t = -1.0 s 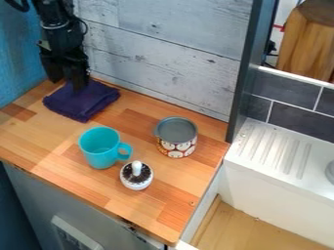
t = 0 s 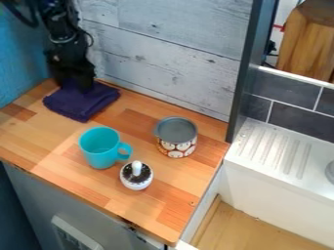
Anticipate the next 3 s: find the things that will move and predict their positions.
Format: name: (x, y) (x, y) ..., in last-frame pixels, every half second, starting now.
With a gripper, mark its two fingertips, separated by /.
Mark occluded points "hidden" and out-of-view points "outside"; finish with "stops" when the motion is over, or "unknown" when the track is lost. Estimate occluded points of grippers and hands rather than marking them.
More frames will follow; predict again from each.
folded purple cloth: (81, 99) (79, 100) (67, 109) (48, 115) (26, 122) stops
black robot gripper: (62, 87)/(86, 93) (58, 94)/(84, 104) (46, 101)/(72, 112) (27, 108)/(54, 117) (2, 116)/(29, 126) (1, 118)/(28, 128) (32, 92)/(57, 103)

